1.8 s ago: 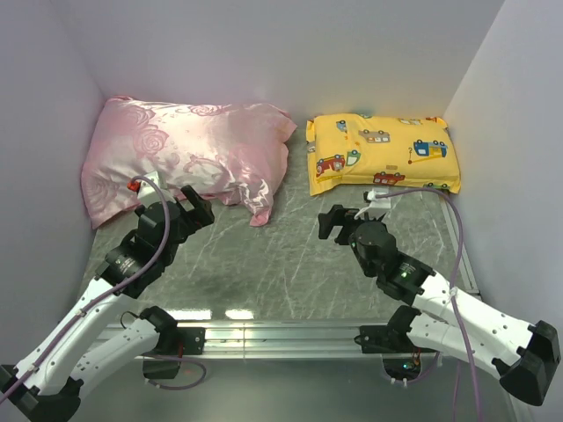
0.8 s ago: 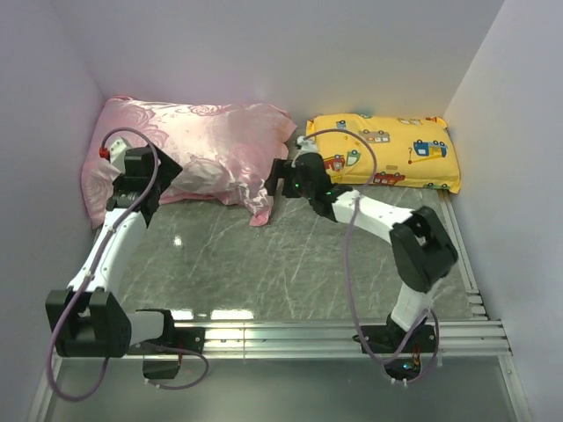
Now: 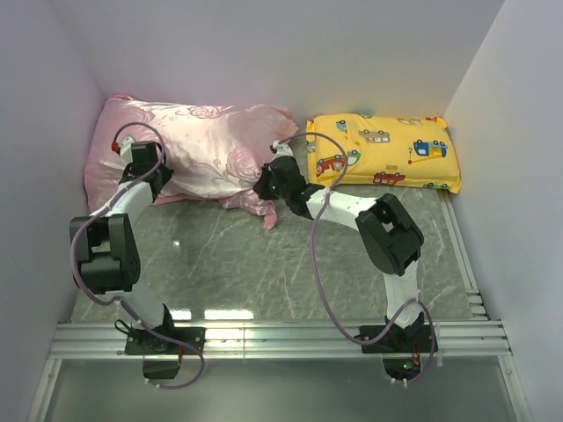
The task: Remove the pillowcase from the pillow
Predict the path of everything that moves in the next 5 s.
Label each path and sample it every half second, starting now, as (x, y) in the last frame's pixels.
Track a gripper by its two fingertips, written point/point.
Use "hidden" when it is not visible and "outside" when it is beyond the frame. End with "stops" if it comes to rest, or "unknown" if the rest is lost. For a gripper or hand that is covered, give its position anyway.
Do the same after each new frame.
pink satin pillowcase: (187, 156) (202, 168) (181, 195) (201, 202) (203, 201) (203, 201) (203, 201) (203, 201) (201, 198) stops
robot's left gripper: (164, 175)/(164, 175) (153, 144)/(153, 144) (184, 105)/(184, 105) (206, 149)/(225, 145) (230, 161)/(263, 163) (241, 218)/(271, 226) (248, 222)/(263, 226) (250, 219)/(250, 219) (221, 199)/(221, 199) (203, 194)/(203, 194) (210, 193)/(210, 193)
robot's right gripper: (256, 188)/(256, 188) (268, 176)/(268, 176) (286, 167)/(286, 167) (285, 199)/(289, 200) (300, 149)/(318, 154) (297, 228)/(315, 229) (285, 230)/(300, 231) (283, 231)/(294, 233) (290, 228)/(290, 228) (319, 213)/(321, 214) (264, 194)/(288, 194)

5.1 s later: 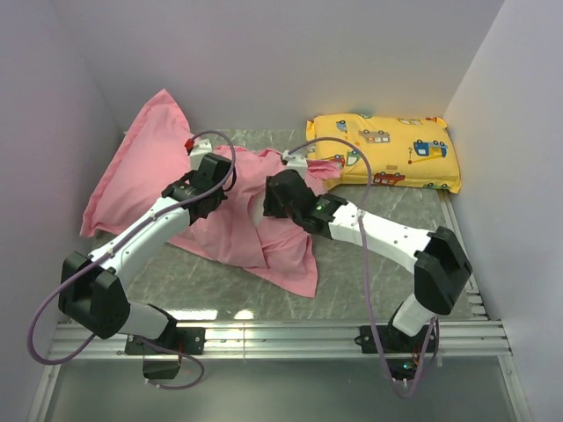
pink satin pillowcase: (202, 195) (202, 195) (202, 195) (201, 191) (213, 187) (215, 187) (216, 187) (218, 188) (221, 183) stops
white pillow: (202, 195) (202, 195) (202, 195) (208, 191) (216, 188) (218, 188) (218, 188) (220, 188) (221, 183) (223, 185) (224, 188)
robot's left gripper: (211, 193)/(211, 193) (216, 193)/(230, 191) (236, 207)/(260, 207) (213, 188)/(213, 188) (228, 197)/(238, 196) (228, 195)/(258, 195) (253, 194)/(286, 198) (271, 218)/(301, 227) (288, 199)/(288, 199) (277, 178)/(277, 178) (267, 173)/(267, 173)
robot's right gripper: (266, 203)/(282, 203) (292, 216)/(292, 216) (291, 216)/(291, 216) (331, 224)/(331, 224) (312, 244)/(312, 244) (312, 242)/(312, 242) (313, 242)/(313, 242) (316, 240)/(316, 240) (312, 237)/(312, 237) (316, 245)/(316, 245) (314, 250)/(314, 250)

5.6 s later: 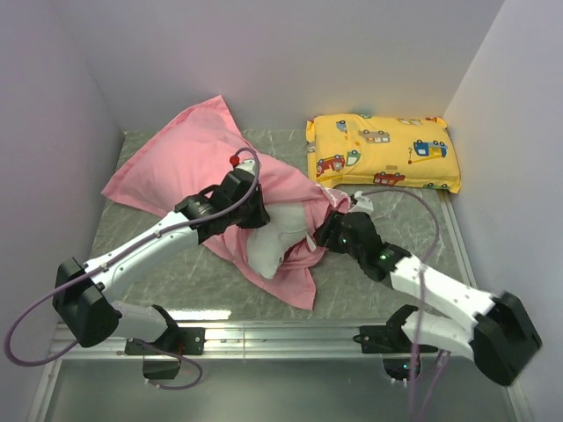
pink satin pillowcase: (224, 190) (227, 194) (226, 206) (207, 227) (215, 226) (223, 224) (226, 225) (227, 225) (228, 225) (227, 223) (233, 226)
white pillow: (225, 192) (229, 195) (230, 207) (217, 226) (226, 225) (235, 224) (239, 225) (240, 226) (243, 225) (255, 220) (260, 225)
robot's left gripper: (268, 218)/(268, 218) (274, 220)/(274, 220) (252, 229)/(252, 229) (257, 221)/(257, 221) (264, 200)/(264, 200) (302, 208)/(302, 208) (302, 209)/(323, 205) (271, 204)/(300, 201) (276, 212)/(276, 212) (226, 184)/(226, 184) (228, 199)/(251, 197)
robot's right gripper: (314, 232)/(328, 236) (306, 214)/(328, 215) (347, 199)/(349, 199) (285, 215)/(290, 216) (325, 183)/(339, 190) (329, 192)/(346, 195) (318, 231)/(337, 233) (318, 231)/(338, 231) (319, 233)/(320, 233) (347, 216)/(347, 216) (352, 226)/(352, 226)

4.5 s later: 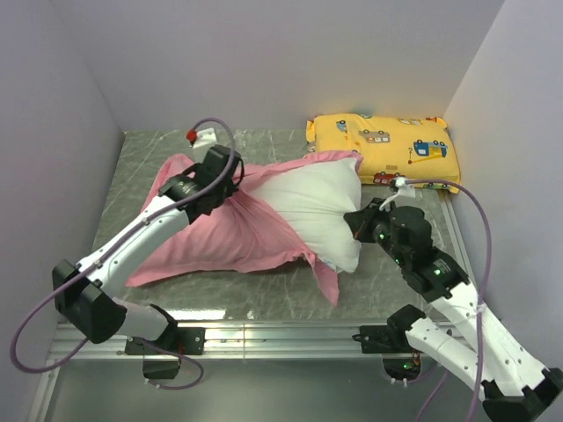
pink satin pillowcase: (227, 223) (233, 226) (232, 225) (229, 223) (213, 221) (199, 225) (217, 203) (221, 192) (224, 199) (223, 206) (220, 201)
white pillow: (256, 220) (260, 225) (260, 225) (260, 223) (255, 215) (245, 219) (243, 205) (251, 202) (256, 209) (252, 214) (248, 209)
robot's left gripper: (222, 183)/(222, 183) (229, 200)/(254, 198) (242, 255)/(270, 257) (243, 251)/(243, 251) (170, 211)/(170, 211) (181, 192)/(181, 192) (220, 166)/(220, 166) (239, 163)/(239, 163) (247, 170)/(249, 169) (243, 169)/(262, 165) (243, 168)/(274, 167)
robot's right gripper: (348, 215)/(348, 215) (352, 227)/(352, 227) (354, 226)/(354, 226) (355, 218)/(355, 218) (360, 196)/(360, 196) (340, 211)/(340, 211) (323, 195)/(324, 195) (342, 162)/(363, 168) (311, 243)/(332, 242) (315, 240)/(315, 240) (320, 228)/(320, 228)

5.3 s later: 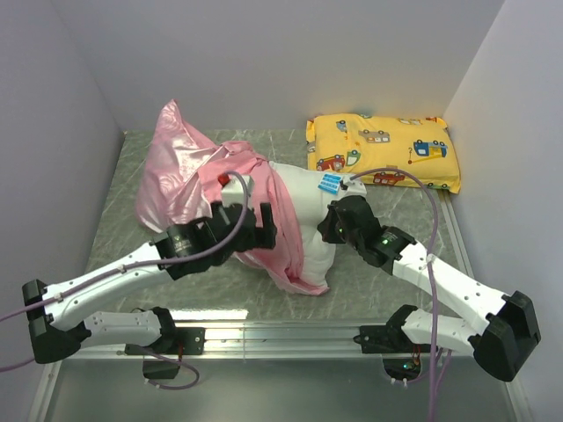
pink satin pillowcase: (219, 198) (221, 198) (225, 199) (233, 200) (239, 201) (244, 203) (256, 206) (253, 204) (240, 208) (232, 219) (238, 223)
white pillow: (246, 207) (249, 207) (271, 207) (288, 210) (291, 213) (292, 213) (294, 208) (294, 209) (289, 213) (287, 224) (291, 232)
robot's left gripper: (244, 226)/(275, 228) (260, 253)/(279, 254) (197, 222)/(197, 222) (194, 216)/(194, 216) (230, 224)/(230, 224) (218, 208)/(241, 203) (177, 224)/(203, 210) (198, 218)/(198, 218) (151, 206)/(151, 206) (151, 212)/(151, 212) (163, 212)/(163, 212)
robot's right gripper: (321, 227)/(321, 227) (322, 225)/(322, 225) (357, 204)/(357, 204) (362, 202)/(378, 207) (307, 212)/(331, 209) (309, 221)/(309, 221) (332, 206)/(332, 206) (331, 207)/(331, 207) (344, 203)/(344, 203) (342, 212)/(347, 212) (295, 239)/(319, 228)

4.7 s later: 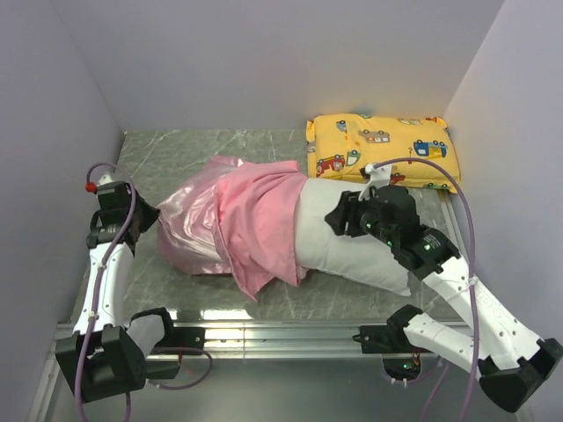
pink satin pillowcase: (235, 222) (239, 224) (238, 217) (244, 199) (253, 190) (259, 192) (259, 194) (254, 193) (234, 201) (226, 212) (224, 217)
white pillow: (289, 228) (292, 234) (289, 229) (303, 225) (315, 228) (323, 234) (325, 236) (327, 235) (321, 229) (308, 238) (303, 244)
robot's left gripper: (157, 211)/(157, 211) (167, 212)/(167, 212) (169, 189)/(191, 178) (168, 205)/(189, 193) (190, 219)/(205, 202) (202, 198)/(212, 180) (215, 202)/(222, 187) (182, 194)/(182, 194) (139, 204)/(139, 204) (149, 201)/(149, 201) (149, 202)/(149, 202)
robot's right gripper: (326, 217)/(342, 214) (298, 241)/(310, 236) (293, 218)/(293, 218) (302, 196)/(302, 196) (300, 188)/(300, 188) (305, 192)/(305, 192) (306, 196)/(306, 196) (318, 194)/(318, 194) (333, 196)/(333, 196) (293, 217)/(319, 204) (269, 285)/(291, 260)

